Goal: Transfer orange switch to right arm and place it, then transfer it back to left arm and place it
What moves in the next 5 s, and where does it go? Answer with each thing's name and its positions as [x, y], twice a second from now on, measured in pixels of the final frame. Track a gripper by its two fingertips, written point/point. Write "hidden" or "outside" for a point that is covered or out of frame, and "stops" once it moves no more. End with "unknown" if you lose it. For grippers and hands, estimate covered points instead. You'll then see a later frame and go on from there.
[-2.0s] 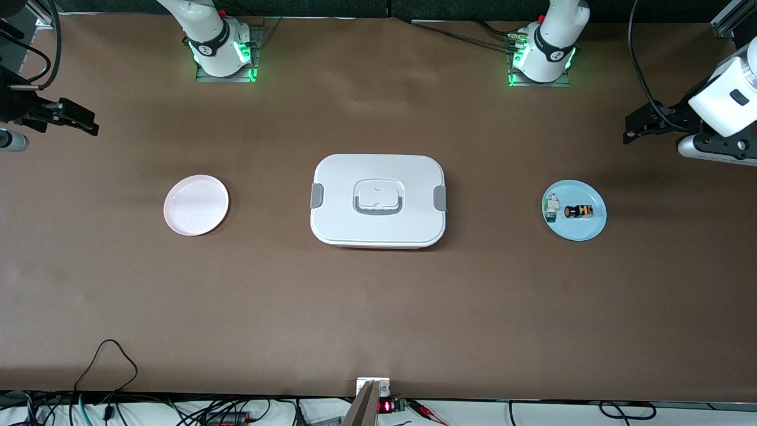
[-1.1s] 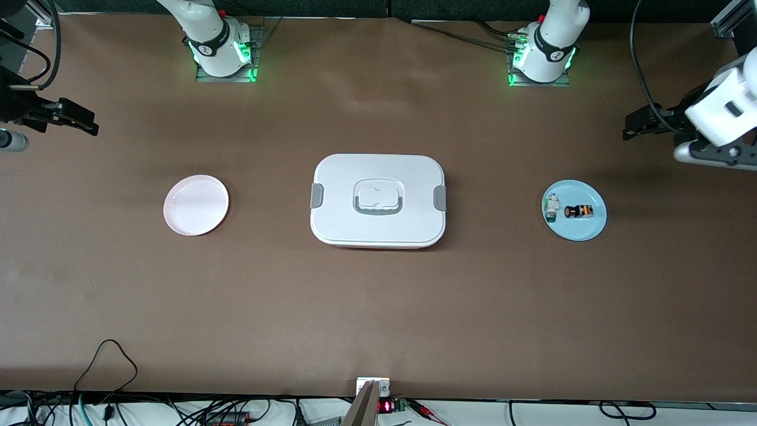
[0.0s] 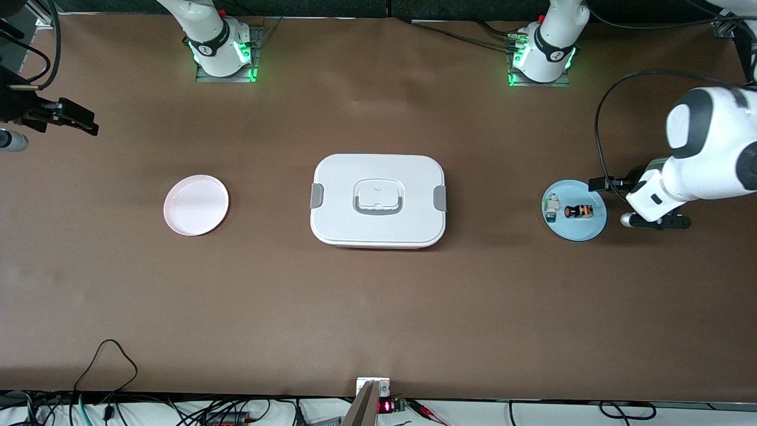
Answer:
orange and black switch: [578, 212] [578, 212] [578, 212] [578, 212] [578, 212] [578, 212] [578, 212] [578, 209] [556, 184] [522, 147] [486, 111]
robot's left gripper: [590, 187]/[625, 188] [586, 199]/[619, 200] [580, 210]/[611, 211] [576, 210]/[606, 211] [567, 210]/[597, 211] [564, 207]/[592, 208] [564, 207]/[586, 208] [565, 209]/[587, 210] [563, 191]/[586, 193] [526, 149]/[550, 146] [478, 103]/[501, 92]
robot's right gripper: [47, 128]/[94, 131] [47, 128]/[94, 131] [47, 128]/[94, 131] [47, 128]/[94, 131] [47, 128]/[94, 131] [48, 129]/[95, 132] [48, 129]/[94, 132] [48, 129]/[94, 132] [48, 129]/[95, 132] [63, 133]/[108, 133] [112, 136]/[146, 128]

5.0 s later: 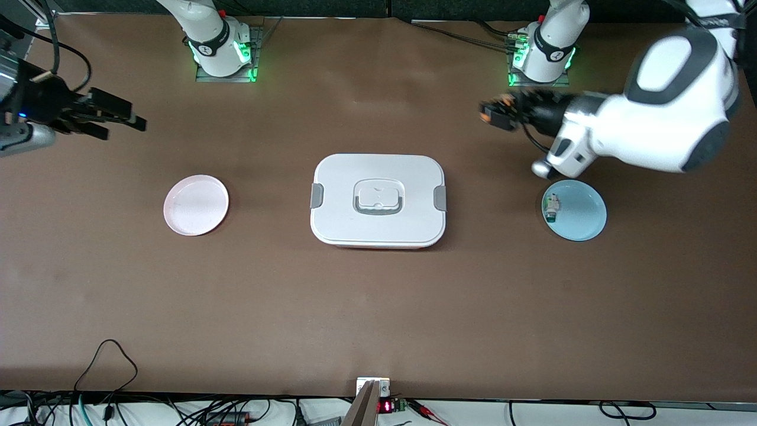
orange and black switch: [491, 114] [424, 80] [378, 69] [358, 84] [338, 98] [336, 100] stops
robot's left gripper: [483, 107]/[507, 97] [394, 56]/[417, 35] [353, 87]/[370, 56] [326, 109]/[339, 74] [323, 116]/[336, 79] [325, 118]/[337, 81] [325, 119]/[337, 81] stops
robot's right gripper: [108, 135]/[143, 127] [168, 162]/[187, 151] [228, 167]/[238, 152] [258, 166]/[255, 146] [268, 144]/[253, 119] [293, 133]/[279, 108] [320, 133]/[305, 111] [336, 132]/[321, 111] [341, 126]/[327, 104] [345, 121]/[333, 98] [348, 115]/[343, 102]

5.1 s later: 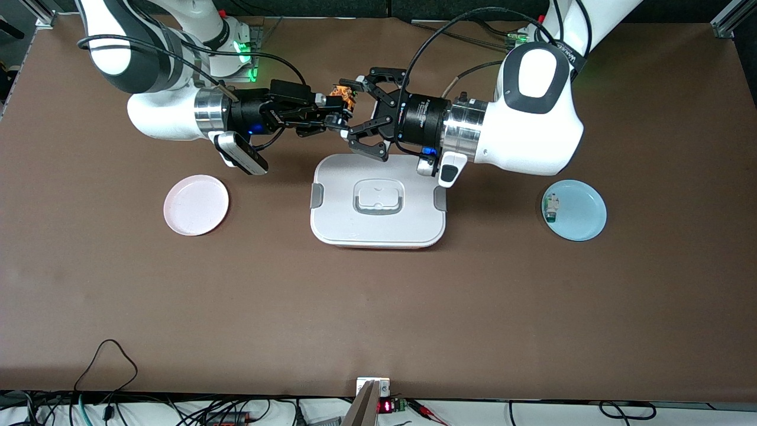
orange and black switch: [339, 105] [339, 105] [339, 105] [339, 107] [339, 108] [317, 122] [262, 153] [216, 170] [190, 182] hidden hidden
robot's left gripper: [329, 123]/[340, 85] [329, 123]/[340, 86] [330, 125]/[342, 84] [332, 131]/[347, 80] [334, 133]/[349, 82] [364, 128]/[383, 79] [406, 94]/[439, 63] [453, 89]/[495, 80] [478, 99]/[523, 101] [496, 106]/[540, 110] [520, 106]/[565, 110]
robot's right gripper: [348, 114]/[343, 102] [348, 114]/[343, 103] [348, 114]/[344, 103] [349, 114]/[344, 102] [347, 117]/[343, 104] [323, 129]/[322, 117] [263, 160]/[268, 149] [209, 173]/[217, 161] [182, 192]/[187, 179] [178, 200]/[182, 188] [182, 205]/[184, 194]

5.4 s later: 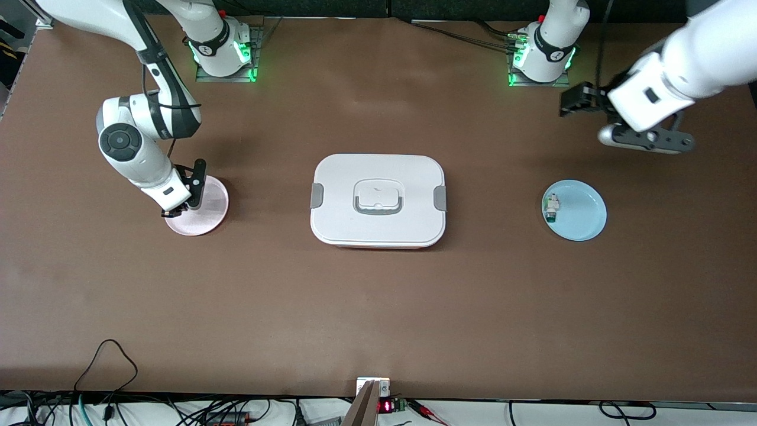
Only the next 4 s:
robot's left gripper: [560, 111]/[604, 117] [593, 121]/[639, 126] [610, 132]/[658, 134] [607, 133]/[656, 134] [621, 140]/[670, 140] [598, 129]/[646, 127] stops
robot's right gripper: [181, 210]/[184, 198] [195, 209]/[197, 198] [183, 217]/[190, 192] [153, 227]/[173, 198] [137, 210]/[174, 195] [116, 166]/[156, 168] [34, 147]/[82, 152] [31, 151]/[78, 156] [38, 143]/[84, 149]

